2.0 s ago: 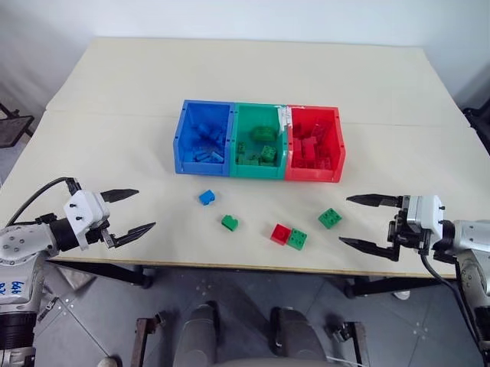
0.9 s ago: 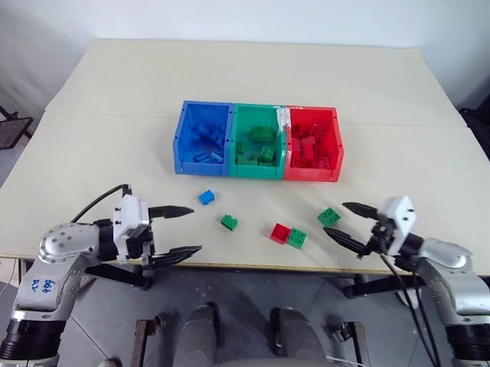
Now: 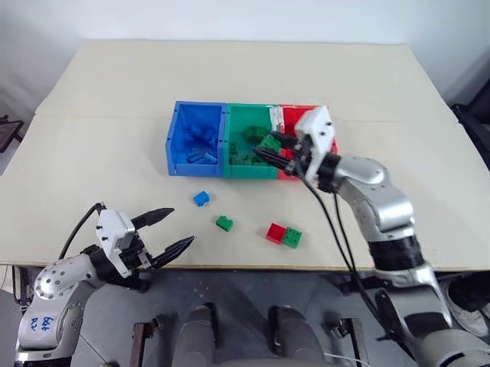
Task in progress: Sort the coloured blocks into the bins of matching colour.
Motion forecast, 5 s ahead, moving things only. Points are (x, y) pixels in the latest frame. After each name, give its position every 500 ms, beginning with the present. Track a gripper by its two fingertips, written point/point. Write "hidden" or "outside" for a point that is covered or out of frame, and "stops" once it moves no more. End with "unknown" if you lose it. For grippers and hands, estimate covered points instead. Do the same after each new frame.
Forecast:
green square block: (269, 144) (259, 148) (264, 148) (262, 149) (262, 149) (259, 150) (255, 150) (258, 147) (257, 146) (252, 148) (250, 148)
green square block: (292, 238) (292, 238) (296, 240) (294, 240) (295, 237) (282, 196) (260, 141) (261, 151) (259, 157) (254, 158) (253, 158)
left gripper: (175, 209)/(195, 236) (168, 206)/(190, 235) (217, 207)/(224, 243) (203, 207)/(210, 243) (190, 209)/(200, 245) (181, 204)/(196, 237) (176, 197)/(196, 227) (199, 195)/(214, 228) (230, 203)/(236, 240) (181, 208)/(193, 242) (171, 219)/(186, 254)
right gripper: (270, 132)/(253, 149) (266, 120)/(240, 143) (356, 190)/(337, 222) (326, 207)/(317, 239) (297, 221)/(292, 247) (283, 187)/(273, 203) (285, 142)/(268, 161) (326, 174)/(311, 202) (370, 203)/(356, 235) (301, 201)/(302, 238) (264, 225)/(265, 248)

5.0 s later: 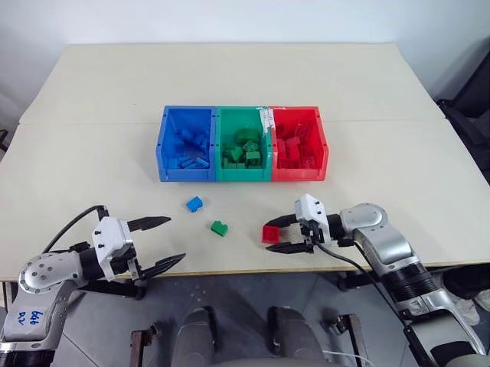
green square block: (250, 148) (250, 148) (250, 148) (248, 148) (247, 148) (248, 148) (251, 148) (256, 148) (260, 148) (256, 149) (255, 148)
green square block: (253, 158) (253, 158) (253, 158) (250, 158) (249, 159) (251, 159) (253, 159) (259, 159) (263, 159) (260, 161) (259, 161)
red square block: (270, 234) (276, 213) (307, 131) (293, 159) (292, 161) (293, 161) (296, 161) (302, 162) (305, 163) (301, 162) (300, 162)
small green block: (219, 228) (219, 228) (219, 229) (217, 230) (217, 230) (217, 230) (219, 229) (233, 219) (247, 115) (246, 143) (237, 142)
left gripper: (171, 219)/(186, 254) (175, 207)/(191, 242) (201, 177)/(225, 208) (181, 188)/(203, 219) (127, 216)/(146, 245) (196, 211)/(200, 250) (227, 220)/(223, 247) (234, 212)/(234, 225) (243, 112)/(252, 122) (217, 131)/(235, 160) (132, 192)/(154, 220)
right gripper: (264, 225)/(265, 248) (274, 205)/(269, 222) (315, 119)/(296, 131) (315, 140)/(296, 166) (328, 203)/(327, 242) (328, 204)/(328, 245) (327, 213)/(322, 253) (336, 196)/(324, 233) (357, 166)/(332, 196) (339, 170)/(318, 202) (302, 192)/(296, 235)

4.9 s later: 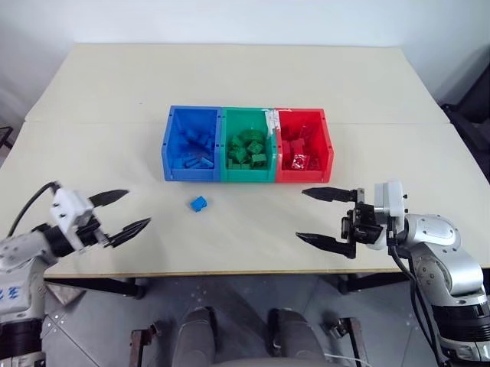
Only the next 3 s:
small blue block: (198, 204) (198, 205) (195, 205) (198, 200) (197, 183) (197, 165) (201, 154)
left gripper: (129, 190)/(152, 219) (142, 198)/(165, 223) (192, 195)/(210, 213) (193, 197)/(202, 206) (171, 191)/(184, 208) (149, 184)/(166, 209) (130, 200)/(149, 229)
right gripper: (302, 191)/(296, 234) (302, 197)/(299, 238) (320, 201)/(312, 239) (320, 200)/(312, 236) (323, 194)/(312, 230) stops

